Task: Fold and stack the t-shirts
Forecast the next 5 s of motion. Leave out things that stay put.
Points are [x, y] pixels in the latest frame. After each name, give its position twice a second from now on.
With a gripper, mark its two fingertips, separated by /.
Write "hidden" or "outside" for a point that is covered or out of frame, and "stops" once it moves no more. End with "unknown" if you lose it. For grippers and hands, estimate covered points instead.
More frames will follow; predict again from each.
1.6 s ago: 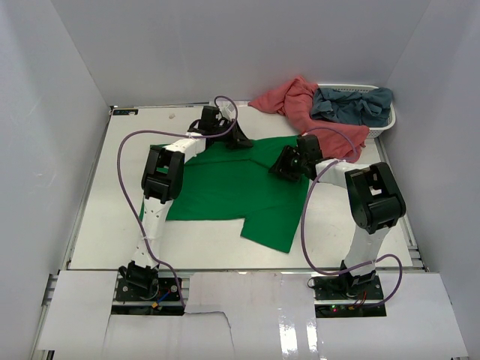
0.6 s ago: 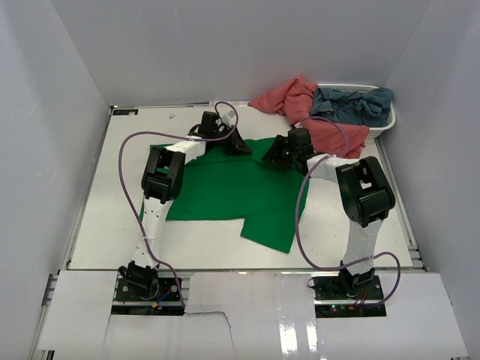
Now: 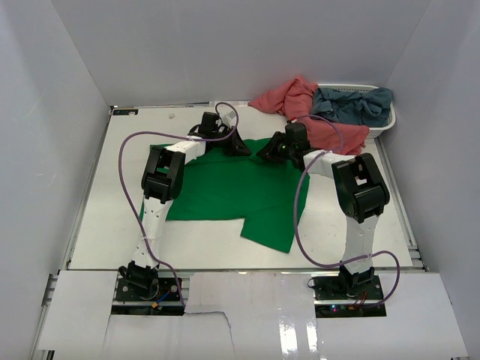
robot's right gripper: [257, 154]/[260, 156] [260, 153]/[264, 158] [262, 150]/[262, 150] [262, 151]/[262, 153] [265, 135]/[270, 142] [277, 151]/[284, 154] [275, 157]/[282, 157] [266, 156]/[272, 157] [262, 159]/[268, 160] [262, 160]/[262, 160] [255, 170]/[255, 170]

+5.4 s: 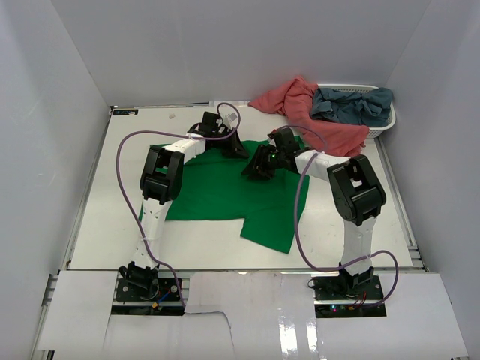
robot's left gripper: [248, 157]/[249, 157] [247, 156]/[248, 155] [251, 135]/[252, 135] [251, 139]/[252, 139] [248, 154]/[249, 154] stops
robot's right gripper: [243, 173]/[249, 177] [258, 132]/[264, 133] [276, 149]/[282, 150] [279, 148]/[285, 149] [279, 150]/[286, 151] [282, 151]/[282, 151] [285, 155]/[285, 155] [287, 166]/[287, 166] [286, 160]/[288, 160] [286, 160]/[286, 160] [288, 165]/[288, 165]

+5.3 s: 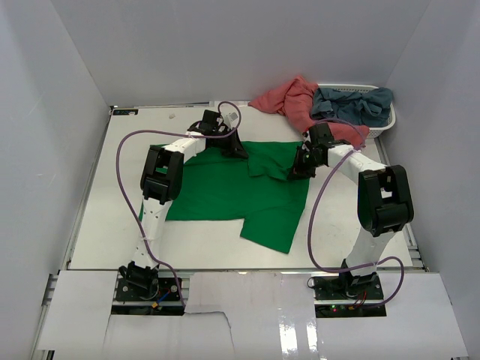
green t-shirt: [231, 189] [231, 189] [231, 189] [231, 188] [231, 187] [230, 186] [232, 181] [232, 177] stops
robot's left gripper: [247, 157]/[248, 157] [247, 157]/[248, 157] [246, 159]/[248, 158] [240, 157]/[242, 157] [194, 163]/[196, 162] [185, 159]/[187, 158] [185, 150]/[187, 149] [186, 144]/[188, 143] [186, 143]/[188, 141] [173, 126]/[176, 125] [160, 188]/[169, 181]
robot's right gripper: [289, 178]/[289, 178] [287, 180]/[293, 182] [288, 141]/[293, 141] [291, 148]/[291, 148] [295, 150]/[296, 150] [294, 146]/[295, 146] [290, 139]/[292, 139] [288, 136]/[290, 137] [286, 132]/[291, 133] [301, 113]/[309, 115] [278, 192]/[286, 192]

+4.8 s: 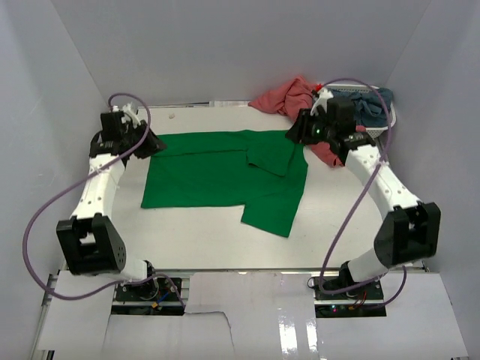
green t-shirt: [233, 175] [233, 175] [233, 175] [233, 175] [233, 175] [233, 175] [233, 175] [233, 175] [233, 180] [232, 187] [231, 187]
robot's left gripper: [162, 148]/[166, 146] [158, 196]/[166, 186] [146, 205]/[151, 193] [143, 205]/[149, 193] [144, 207]/[149, 195] [144, 215]/[148, 205] [141, 208]/[143, 201] [143, 201]/[143, 201] [142, 205]/[142, 205] [140, 214]/[140, 214] [139, 212]/[139, 212]
robot's right gripper: [287, 134]/[295, 134] [281, 220]/[292, 219] [284, 240]/[296, 241] [281, 234]/[286, 234] [285, 234]/[285, 234] [285, 234]/[285, 234] [285, 234]/[285, 234] [286, 233]/[286, 233] [287, 236]/[287, 236] [289, 247]/[289, 247] [286, 238]/[286, 238]

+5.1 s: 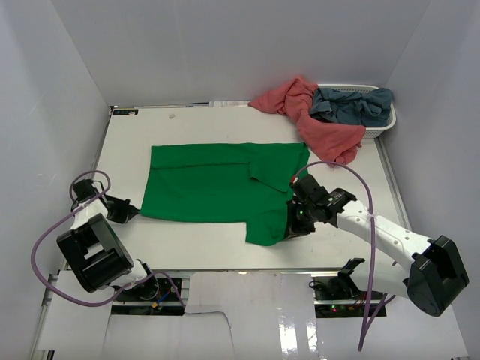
green t-shirt: [231, 187] [230, 184] [227, 180] [224, 176] [224, 173] [225, 172] [225, 171] [224, 169] stops
robot's left gripper: [138, 211]/[138, 211] [136, 201]/[136, 201] [136, 198]/[136, 198] [143, 191]/[143, 191] [140, 188]/[140, 188] [136, 184]/[136, 184] [135, 182]/[135, 182] [132, 176]/[132, 176] [133, 169]/[133, 169] [134, 163]/[134, 163] [136, 160]/[136, 160]
robot's right gripper: [286, 236]/[286, 236] [279, 218]/[279, 218] [278, 200]/[278, 200] [282, 177]/[282, 177] [283, 165]/[283, 165] [282, 161]/[282, 161] [280, 155]/[280, 155] [281, 152]/[281, 152] [282, 150]/[282, 150] [282, 144]/[282, 144] [283, 141]/[283, 141]

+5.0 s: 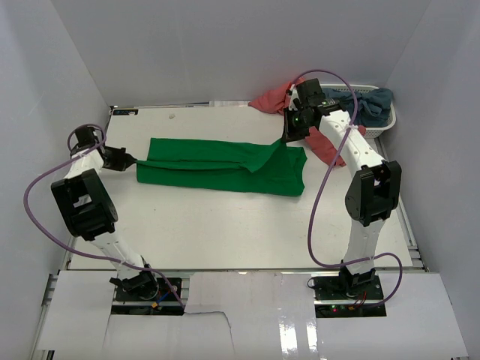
robot's left gripper: [136, 160]/[136, 160] [139, 159]/[139, 159] [140, 158]/[140, 158] [142, 157]/[142, 157] [143, 159]/[143, 159] [143, 146]/[143, 145] [147, 156]/[147, 141] [158, 141]/[163, 127] [200, 154]/[211, 147] [206, 159]/[217, 151] [207, 164]/[216, 154]
robot's right gripper: [283, 141]/[283, 141] [285, 140]/[285, 140] [285, 142]/[285, 142] [286, 141]/[286, 141] [282, 145]/[285, 146] [280, 143]/[287, 144] [281, 141]/[288, 141] [275, 149]/[283, 149] [262, 169]/[270, 167] [258, 166]/[268, 161] [253, 165]/[259, 160]

